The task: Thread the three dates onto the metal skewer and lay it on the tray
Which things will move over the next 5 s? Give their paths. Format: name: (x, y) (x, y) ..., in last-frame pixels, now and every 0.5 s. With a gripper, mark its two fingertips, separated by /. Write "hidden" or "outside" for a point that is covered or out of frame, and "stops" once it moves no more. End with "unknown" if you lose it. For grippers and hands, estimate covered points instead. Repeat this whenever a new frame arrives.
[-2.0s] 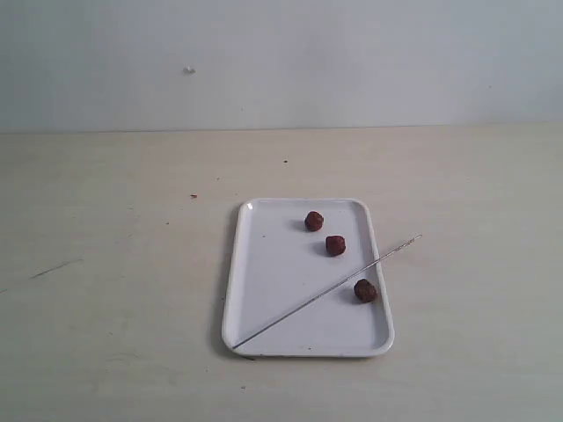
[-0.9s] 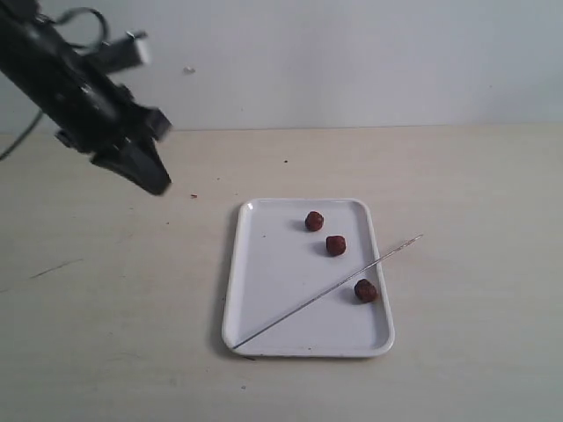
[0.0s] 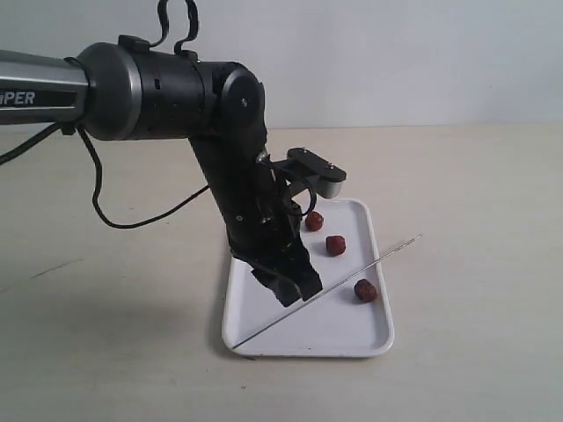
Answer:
thin metal skewer: (327, 292) (327, 292) (330, 291) (333, 291) (334, 280) (349, 244) (312, 207) (274, 185) (238, 154) (218, 147) (200, 141)
robot's left gripper: (281, 285)/(297, 303) (281, 312)/(301, 336) (287, 307)/(307, 330) (293, 298)/(310, 325) (297, 313)/(299, 315) (305, 276)/(307, 278) (248, 246)/(249, 248) (241, 235)/(242, 236) (204, 202)/(205, 203) (188, 195)/(188, 196) (156, 185)/(157, 186)
robot's right gripper: outside outside outside outside outside outside outside outside outside (530, 105)/(530, 105) (444, 179)/(444, 179)

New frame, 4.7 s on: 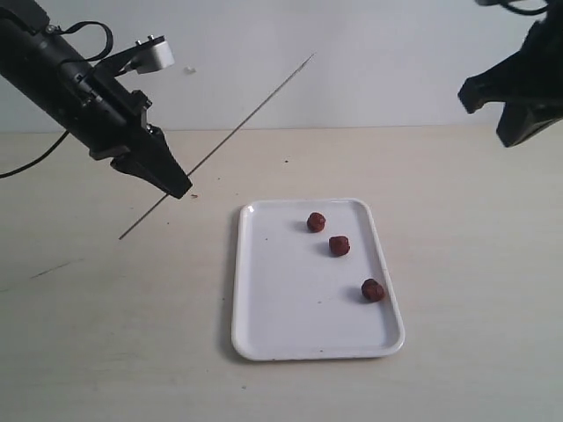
thin metal skewer: (217, 146) (188, 138) (158, 130) (140, 128) (141, 132) (143, 131) (145, 129) (145, 128) stops
robot's left gripper: (186, 194)/(187, 195) (130, 183)/(131, 184) (119, 182)/(120, 183) (124, 163)/(125, 163) (121, 175)/(122, 175) (123, 173)/(124, 174) (123, 173)/(124, 173) stops
robot's right gripper: (500, 141)/(501, 141) (423, 197)/(424, 197) (395, 192)/(400, 190) (378, 210)/(383, 208) (362, 201)/(376, 195) (345, 233)/(354, 219) (343, 240)/(342, 214) (352, 245)/(346, 218) (343, 244)/(338, 214) (344, 253)/(339, 223) (346, 266)/(340, 237)

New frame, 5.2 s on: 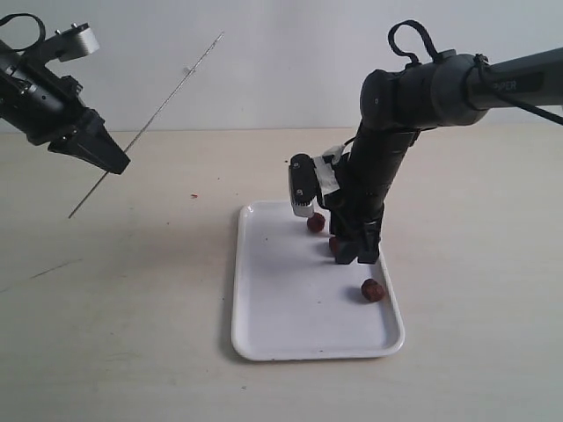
thin metal skewer: (146, 125) (147, 123) (156, 133) (156, 145) (139, 168) (148, 187) (123, 202) (168, 182) (188, 209) (198, 229) (201, 230)
dark red date: (339, 245) (339, 245) (357, 232) (378, 226) hidden hidden (369, 171) (349, 182) (362, 193) (369, 192) (347, 197)
robot's left gripper: (125, 169)/(126, 170) (126, 169)/(127, 169) (126, 166)/(127, 167) (126, 184)/(127, 185) (92, 208)/(93, 209) (92, 214)/(92, 216) (69, 221)/(68, 222) (107, 206)/(107, 208) (126, 232)/(125, 234) (138, 248)/(137, 249) (139, 248)/(139, 250)
robot's right gripper: (341, 265)/(336, 235) (343, 262)/(339, 245) (348, 238)/(348, 220) (389, 241)/(385, 224) (426, 208)/(424, 189) (429, 202)/(427, 184) (373, 188)/(371, 169) (355, 198)/(349, 178) (369, 208)/(362, 189) (377, 208)/(370, 189) (353, 214)/(346, 194)

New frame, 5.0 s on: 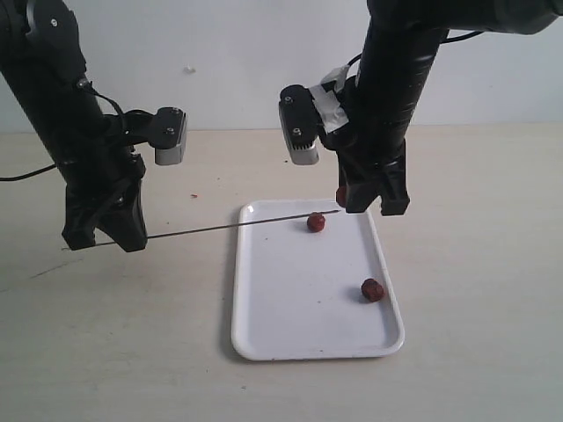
thin metal skewer: (201, 230) (200, 229) (200, 229) (200, 229) (200, 229) (200, 229) (200, 229) (203, 227) (203, 227) (204, 230) (215, 236)
dark red date: (347, 197) (350, 202) (348, 209) (351, 210) (346, 203) (347, 202) (346, 203) (344, 207) (345, 207) (346, 207) (319, 227)
robot's left gripper: (139, 248)/(139, 250) (139, 248)/(139, 250) (139, 248)/(139, 250) (139, 248)/(139, 250) (139, 248)/(139, 250) (139, 248)/(139, 250) (140, 248)/(139, 250) (143, 247)/(143, 249) (144, 247)/(143, 249) (144, 249)/(143, 251) (156, 249)/(156, 251)
robot's right gripper: (353, 214)/(346, 194) (358, 219)/(351, 199) (352, 230)/(345, 210) (360, 226)/(353, 206) (352, 218)/(346, 198) (353, 219)/(347, 198) (354, 220)/(347, 199) (351, 224)/(345, 204) (351, 225)/(345, 205) (354, 224)/(348, 204) (328, 241)/(320, 220)

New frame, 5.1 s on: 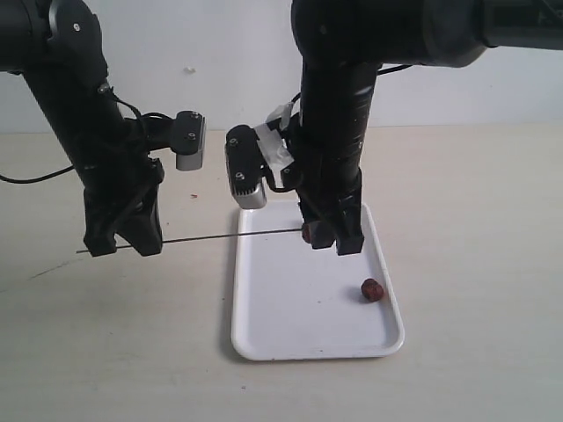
thin metal skewer: (217, 237) (216, 238) (216, 235) (215, 232) (215, 230) (218, 232) (183, 212) (148, 189) (143, 180) (141, 175) (145, 171)
dark red date: (312, 232) (280, 235) (270, 230) (268, 226) (271, 225) (274, 226) (239, 198) (202, 167) (196, 155) (194, 149) (196, 144)
robot's left gripper: (156, 251)/(155, 253) (154, 254)/(153, 255) (156, 251)/(155, 253) (156, 251)/(155, 252) (158, 248)/(157, 249) (160, 246)/(160, 248) (130, 234)/(130, 235) (93, 220)/(93, 221) (91, 216)/(91, 217) (96, 213)/(96, 214) (102, 210)/(102, 211)
robot's right gripper: (320, 249)/(313, 228) (282, 256)/(278, 234) (269, 249)/(269, 227) (267, 247)/(268, 225) (266, 259)/(270, 212) (272, 200)/(287, 155) (469, 52)/(506, 28) (380, 155)/(405, 139) (386, 211)/(401, 192) (427, 282)/(427, 255) (407, 261)/(399, 229)

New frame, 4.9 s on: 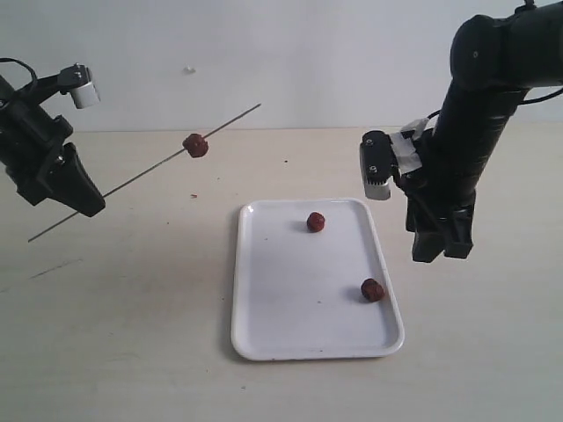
thin metal skewer: (144, 172) (149, 168) (151, 161) stops
dark red date: (195, 145) (199, 140) (200, 133) stops
robot's left gripper: (101, 211)/(101, 212) (105, 207)/(105, 208) (108, 199)/(109, 200) (111, 202)/(112, 203) stops
robot's right gripper: (419, 263)/(411, 232) (393, 272)/(377, 240) (398, 282)/(380, 250) (395, 295)/(373, 261) (391, 293)/(368, 258) (389, 300)/(366, 265) (382, 304)/(360, 270) (382, 313)/(360, 279) (381, 312)/(365, 283) (364, 308)/(357, 281) (348, 270)/(364, 249)

